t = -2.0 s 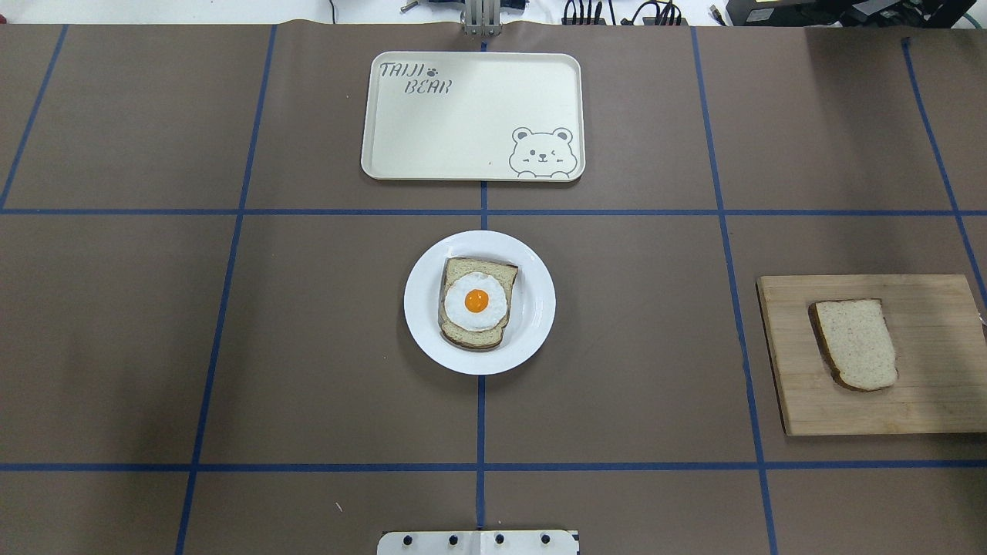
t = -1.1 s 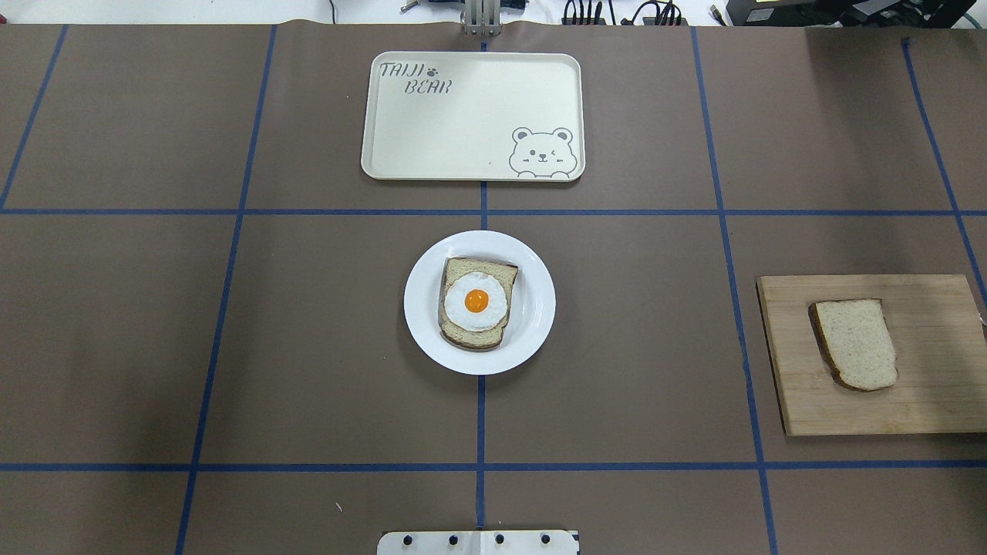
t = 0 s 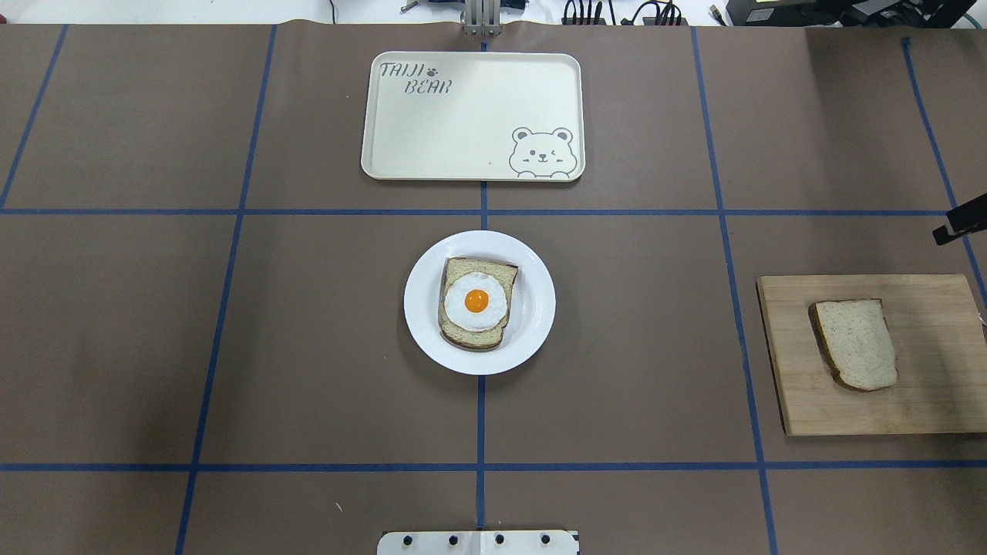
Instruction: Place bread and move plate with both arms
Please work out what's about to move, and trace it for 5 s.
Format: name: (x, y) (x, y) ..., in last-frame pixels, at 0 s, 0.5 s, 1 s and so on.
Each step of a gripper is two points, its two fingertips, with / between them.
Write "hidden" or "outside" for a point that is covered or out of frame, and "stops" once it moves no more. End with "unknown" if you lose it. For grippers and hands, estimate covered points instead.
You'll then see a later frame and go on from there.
plain bread slice: (854, 344) (854, 344) (854, 344) (854, 344) (854, 344) (853, 344) (848, 340) (832, 328) (702, 280) (548, 261) (479, 291)
robot's right gripper: (918, 243)/(971, 242) (881, 283)/(929, 285) (866, 306)/(911, 305) (862, 313)/(901, 312) (863, 318)/(896, 317) (872, 318)/(880, 318) (870, 311)/(873, 311) (853, 290)/(854, 290) (737, 228)/(738, 228) (552, 231)/(553, 232) (494, 257)/(496, 258)

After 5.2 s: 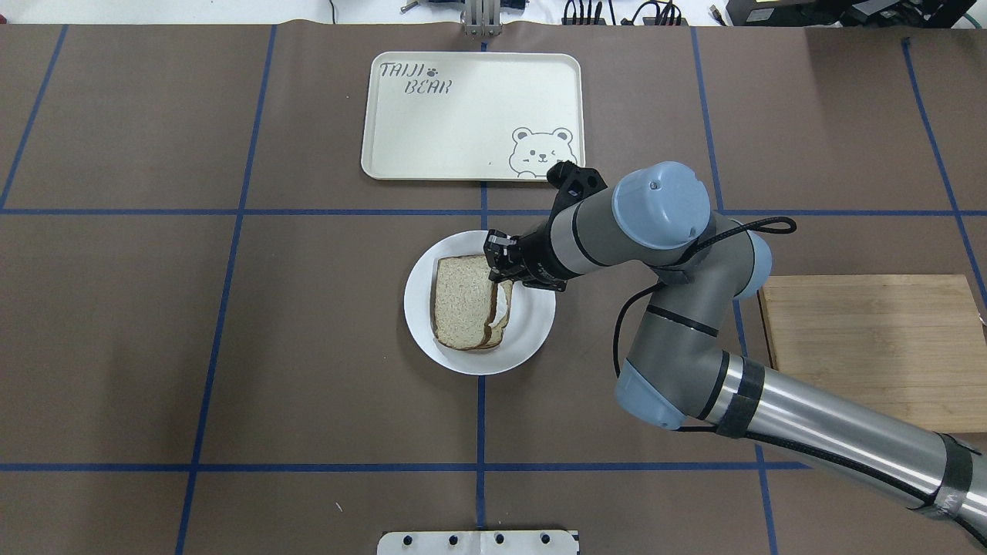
robot's left gripper: outside outside outside outside (85, 176)/(141, 163) (271, 238)/(324, 218) (367, 297)/(413, 278) (383, 307)/(422, 288) (396, 305)/(424, 291) (387, 294)/(412, 278) (392, 276)/(411, 256)
robot's right gripper: (496, 271)/(497, 272) (510, 287)/(512, 287) (511, 271)/(512, 271) (507, 262)/(511, 264) (522, 248)/(564, 270) (623, 202)/(674, 220) (716, 186)/(772, 189) (746, 185)/(803, 184) (748, 185)/(804, 184) (748, 183)/(805, 182) (753, 175)/(809, 176)

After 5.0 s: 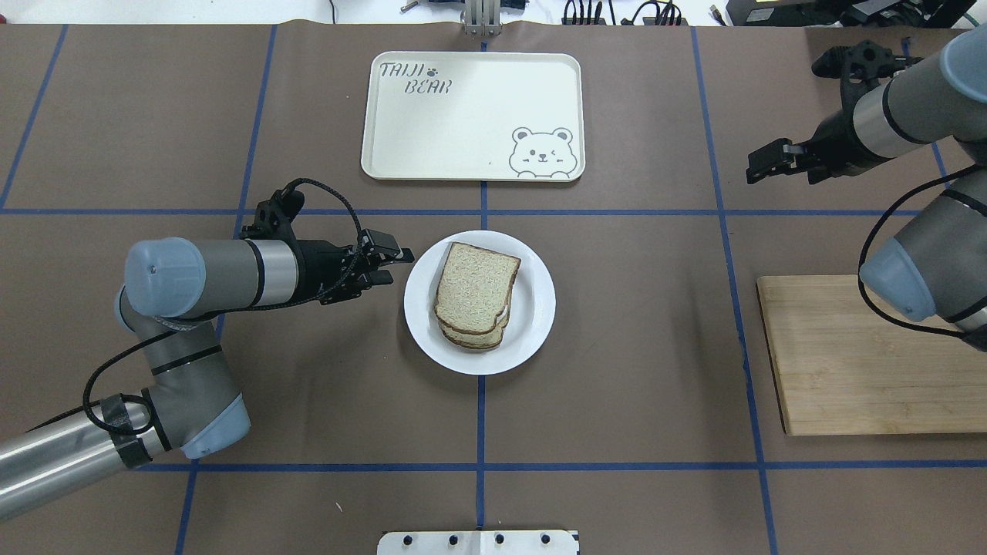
plain bread slice: (477, 288) (477, 288) (477, 288) (478, 287) (480, 286) (481, 282) (484, 274) (490, 228) (462, 129) (453, 95) (453, 92)
white round plate: (480, 302) (480, 302) (480, 302) (482, 302) (483, 301) (486, 298) (488, 290) (494, 244) (468, 143) (459, 108) (460, 104)
bread slice with fried egg: (477, 304) (477, 304) (477, 304) (478, 303) (480, 302) (483, 299) (485, 291) (491, 247) (466, 146) (460, 111) (461, 107)
robot's left gripper: (392, 276)/(411, 256) (394, 286)/(412, 266) (402, 302)/(420, 283) (410, 314)/(427, 297) (417, 315)/(426, 306) (422, 313)/(424, 312) (429, 308)/(431, 307) (430, 263)/(432, 261) (412, 174)/(413, 172) (415, 138)/(416, 136) (423, 129)/(424, 126)
robot's right gripper: (754, 174)/(810, 175) (775, 156)/(831, 161) (777, 156)/(833, 161) (777, 156)/(833, 161) (776, 155)/(831, 160) (773, 154)/(829, 159) (772, 153)/(828, 158) (774, 152)/(830, 157) (780, 149)/(837, 154) (793, 153)/(849, 160) (799, 154)/(856, 161)

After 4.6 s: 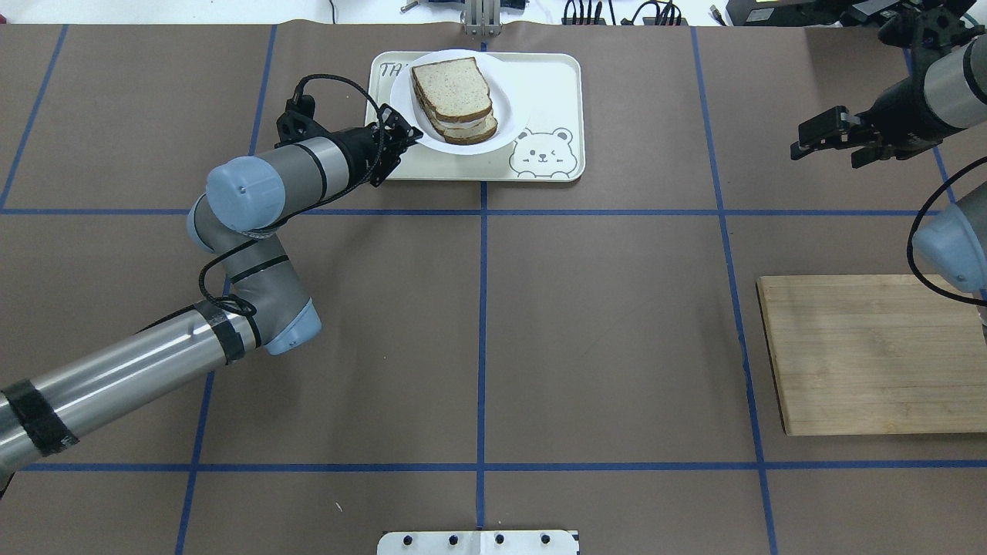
robot's left gripper: (417, 135)/(418, 133) (424, 129)/(425, 126) (430, 138)/(431, 134) (416, 162)/(429, 120) (354, 189)/(369, 144) (211, 171)/(238, 141) (61, 119)/(113, 117) outside/(49, 138) outside/(4, 169) outside outside
robot's right gripper: (794, 154)/(851, 161) (802, 153)/(858, 161) (807, 153)/(864, 161) (808, 150)/(865, 158) (817, 148)/(874, 156) (855, 146)/(914, 151) (875, 147)/(935, 147) (910, 148)/(970, 141) (957, 157)/outside (979, 168)/outside (982, 170)/outside

